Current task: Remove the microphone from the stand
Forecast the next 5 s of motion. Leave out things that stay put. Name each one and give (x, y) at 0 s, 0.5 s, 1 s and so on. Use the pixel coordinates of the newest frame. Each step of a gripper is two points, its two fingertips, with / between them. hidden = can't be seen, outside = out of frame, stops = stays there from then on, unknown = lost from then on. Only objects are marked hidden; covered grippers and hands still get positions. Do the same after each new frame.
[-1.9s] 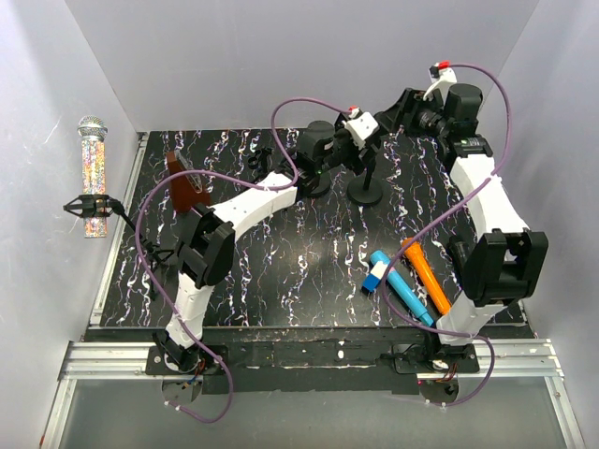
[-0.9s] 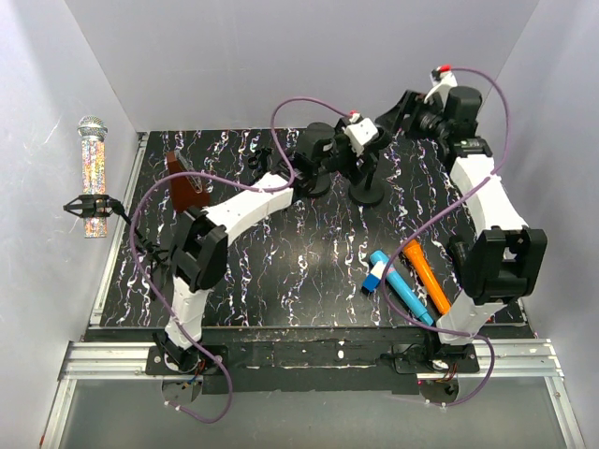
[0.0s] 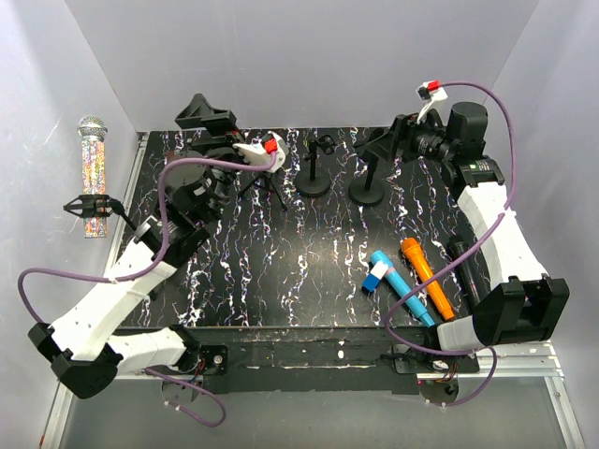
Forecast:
glittery microphone with silver head: (93, 176) (93, 176) (93, 176) (93, 176) (93, 176) (105, 168) hidden (185, 157) (210, 158) (257, 160) (282, 161)
black tripod stand with ring mount: (131, 234) (131, 234) (131, 234) (131, 234) (131, 234) (135, 231) (148, 226) (179, 220) (237, 219) (262, 221) (275, 221)
robot's left gripper: (198, 95)/(223, 128) (84, 108)/(118, 138) (61, 157)/(102, 180) (84, 151)/(124, 170) (78, 160)/(113, 170) (84, 160)/(102, 163) (146, 151)/(163, 157) (183, 147)/(198, 154) (212, 147)/(224, 156) (277, 154)/(284, 167) (292, 155)/(303, 177)
robot's right gripper: (368, 145)/(386, 139) (356, 152)/(372, 147) (346, 148)/(362, 142) (334, 153)/(350, 146) (334, 142)/(350, 135) (333, 143)/(350, 136) (336, 154)/(353, 146) (342, 165)/(360, 155) (337, 166)/(354, 155) (335, 165)/(352, 154) (340, 173)/(355, 158)

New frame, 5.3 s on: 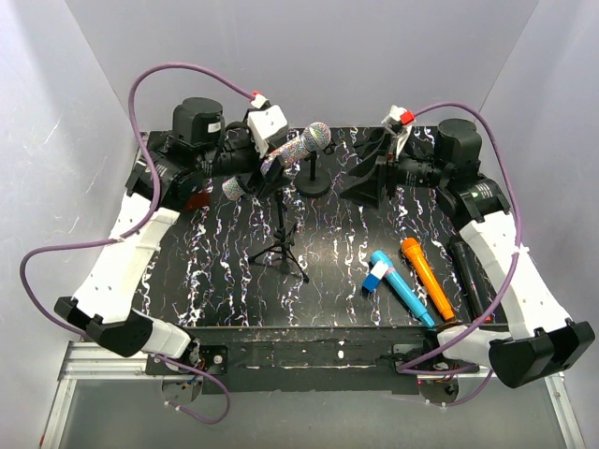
glittery microphone with silver head: (278, 160) (278, 160) (278, 160) (278, 160) (279, 159) (288, 149) (318, 127) (360, 120) (374, 117) (360, 116) (359, 95)
robot's left gripper: (277, 152)/(292, 179) (265, 130)/(279, 151) (261, 136)/(273, 153) (242, 125)/(268, 160) (243, 155)/(265, 192) (249, 154)/(267, 185) (249, 156)/(265, 184) (258, 133)/(280, 167) (304, 127)/(318, 159) (336, 141)/(340, 154) (335, 129)/(343, 140)
robot's right gripper: (339, 192)/(347, 172) (310, 171)/(311, 158) (289, 156)/(290, 145) (285, 151)/(286, 141) (284, 149)/(286, 138) (292, 142)/(293, 132) (333, 98)/(337, 88) (393, 88)/(402, 79) (371, 104)/(377, 90) (353, 111)/(358, 97) (347, 103)/(361, 94)

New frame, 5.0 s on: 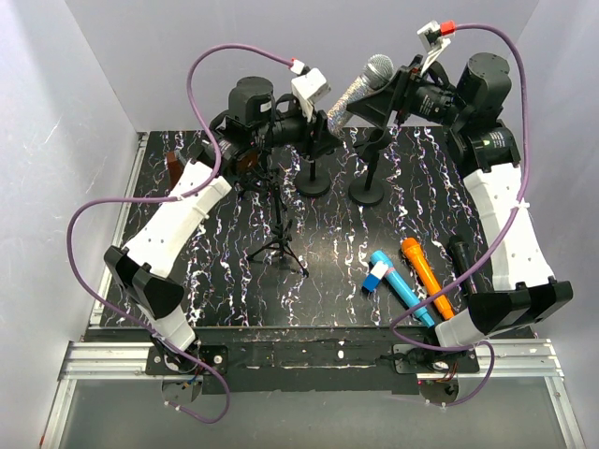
glittery microphone with silver head: (358, 95) (363, 89) (371, 91) (441, 169) (445, 225) (441, 243) (435, 248) (430, 247) stops
robot's left gripper: (335, 131)/(343, 141) (346, 126)/(355, 135) (342, 119)/(361, 141) (334, 106)/(352, 135) (327, 97)/(348, 130) (324, 96)/(345, 130) (323, 98)/(344, 132) (323, 98)/(344, 133) (321, 93)/(343, 129) (268, 85)/(293, 128) (143, 74)/(191, 99)
robot's right gripper: (347, 104)/(361, 94) (335, 95)/(344, 92) (344, 100)/(351, 96) (424, 166)/(437, 162) (433, 221)/(445, 219) (428, 240)/(439, 239) (421, 242)/(432, 241) (418, 242)/(431, 240) (417, 238)/(435, 235) (423, 197)/(443, 191) (322, 188)/(328, 166)

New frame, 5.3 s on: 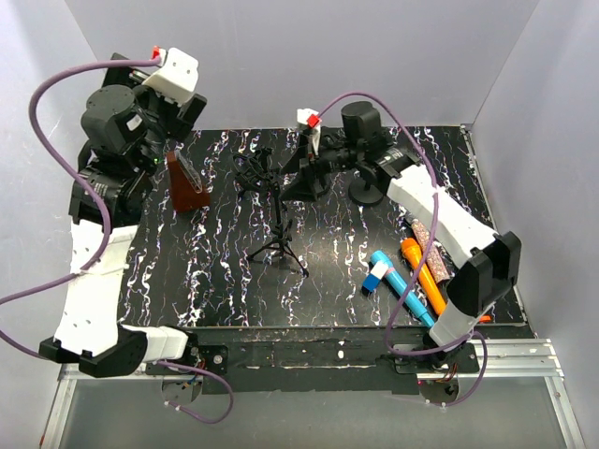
black tripod stand with ring mount: (271, 215) (271, 215) (268, 199) (275, 189) (280, 188) (280, 191) (281, 191) (289, 198) (291, 202) (296, 205) (296, 205)
robot's left gripper: (124, 77)/(176, 101) (121, 107)/(170, 130) (161, 134)/(198, 162) (225, 196)/(243, 214) (254, 209)/(262, 222) (267, 207)/(271, 216) (270, 209)/(272, 214) (284, 226)/(287, 227) (287, 225)/(289, 216) (246, 200)/(261, 205) (265, 188)/(271, 217)
robot's right gripper: (278, 195)/(280, 172) (260, 191)/(261, 178) (266, 176)/(269, 165) (284, 173)/(291, 166) (287, 189)/(291, 181) (288, 194)/(291, 185) (289, 192)/(292, 184) (294, 200)/(295, 190) (295, 207)/(295, 195) stops

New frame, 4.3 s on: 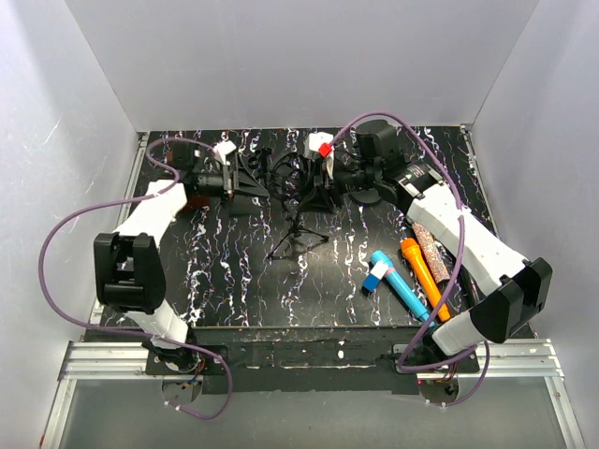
black tripod stand with ring mount: (296, 205) (296, 205) (296, 205) (296, 205) (296, 205) (292, 200) (288, 208) (284, 200) stops
robot's left gripper: (262, 212)/(270, 195) (250, 182)/(262, 211) (289, 205)/(289, 223) (292, 214)/(289, 229) (295, 215)/(293, 222) (289, 219)/(290, 225) (279, 243)/(282, 249) (272, 222)/(277, 226) (273, 221)/(277, 222) (275, 223)/(279, 222) (268, 228)/(274, 220)
robot's right gripper: (295, 208)/(296, 197) (294, 205)/(296, 196) (295, 207)/(296, 199) (296, 208)/(297, 201) (296, 208)/(297, 200) (291, 198)/(292, 192) (286, 205)/(287, 201) (287, 190)/(288, 186) (288, 190)/(288, 186) (288, 194)/(288, 190) (286, 197)/(286, 192)

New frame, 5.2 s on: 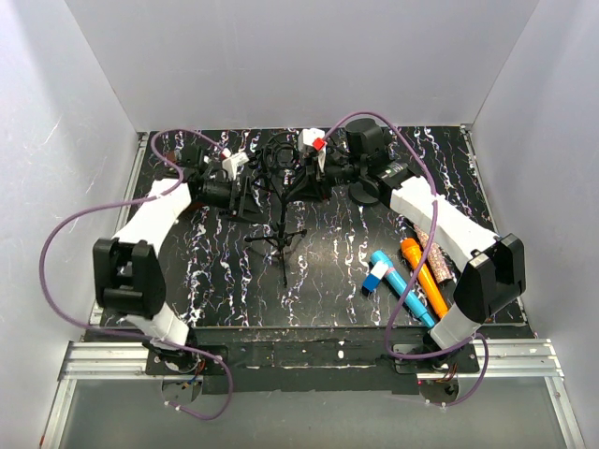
black tripod stand with ring mount: (281, 199) (281, 199) (282, 196) (283, 194) (283, 195) (284, 195) (284, 186) (283, 184) (280, 187) stops
robot's left gripper: (256, 223)/(266, 221) (257, 209)/(269, 222) (269, 218)/(274, 223) (273, 218)/(277, 220) (272, 218)/(275, 216) (266, 214)/(277, 202) (253, 187)/(269, 184) (241, 180)/(260, 179) (234, 174)/(254, 177) (227, 172)/(253, 176) (211, 161)/(241, 169)
robot's right gripper: (286, 196)/(286, 191) (285, 195)/(286, 191) (285, 191)/(286, 187) (285, 190)/(286, 186) (286, 191)/(286, 187) (285, 191)/(286, 187) (287, 179)/(288, 175) (285, 181)/(286, 176) (279, 185)/(280, 180) (289, 200)/(295, 180) (323, 201)/(341, 180)

